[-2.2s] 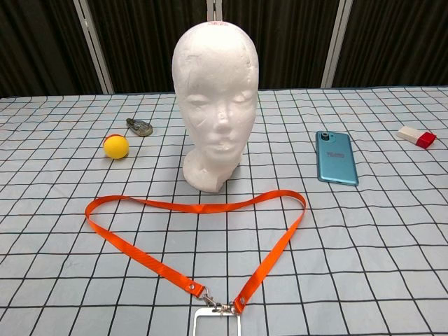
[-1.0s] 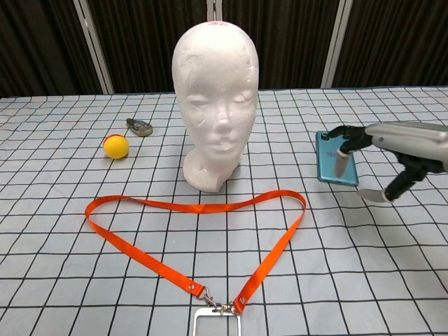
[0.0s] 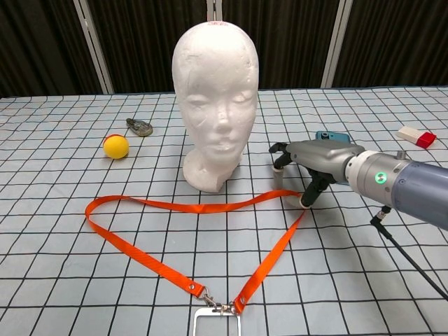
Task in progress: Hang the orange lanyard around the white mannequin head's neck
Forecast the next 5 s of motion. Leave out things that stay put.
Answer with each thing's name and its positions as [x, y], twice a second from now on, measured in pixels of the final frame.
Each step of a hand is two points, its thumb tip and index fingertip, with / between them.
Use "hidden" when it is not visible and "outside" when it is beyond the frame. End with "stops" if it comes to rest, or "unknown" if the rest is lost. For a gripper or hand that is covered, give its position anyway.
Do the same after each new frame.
orange lanyard with badge holder: [203, 249] [206, 249] [210, 249] [213, 250] [212, 249] [213, 251] [213, 250] [208, 204] [202, 149] [202, 111] [207, 106]
left robot hand: outside outside outside [82, 186]/[99, 163] [117, 202]/[126, 191] [123, 204]/[126, 200] [117, 192]/[119, 189] [104, 124]/[104, 120] [96, 63]/[94, 59] [98, 24]/[95, 21] [104, 8]/[101, 6]
right robot hand: [284, 197]/[278, 190] [291, 200]/[290, 194] [299, 200]/[299, 194] [302, 201]/[301, 195] [301, 199]/[300, 193] [305, 196]/[303, 191] [311, 190]/[308, 185] [296, 114]/[293, 107] [282, 45]/[280, 36] [281, 11]/[280, 5] [295, 4]/[294, 2]

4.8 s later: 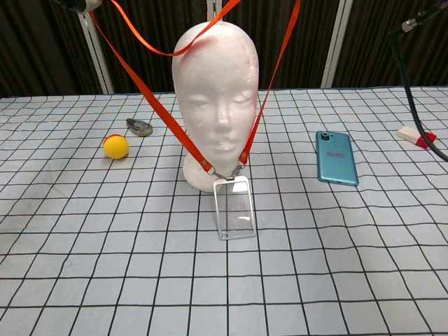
orange lanyard with badge holder: [206, 105] [210, 106] [211, 129] [204, 167] [203, 170] [203, 170] [203, 170] [203, 170] [204, 175] [209, 188] [215, 204]
left robot hand: [102, 0]/[98, 0] [108, 21]/[106, 15] [117, 63]/[118, 12] [85, 64]/[92, 7] [53, 71]/[68, 13] outside outside outside outside outside outside
right robot hand: [288, 0]/[286, 0] [304, 11]/[306, 4] [299, 61]/[294, 11] [333, 69]/[320, 8] [386, 90]/[361, 25] [394, 116]/[347, 100] [335, 180]/[282, 172] [285, 206]/[239, 200] [284, 227]/[237, 226] [299, 262]/[246, 268] [311, 296]/[251, 306]

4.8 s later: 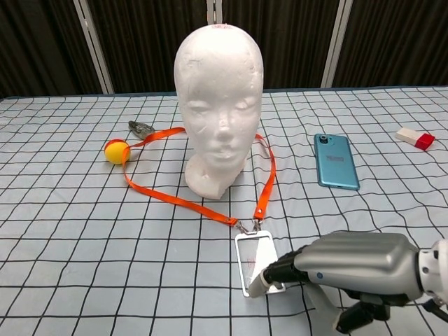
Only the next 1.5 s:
orange lanyard with badge holder: [214, 199] [218, 213] stops
right robot hand: [309, 285]/[251, 294] [315, 313]/[251, 324] [355, 238]/[276, 245] outside

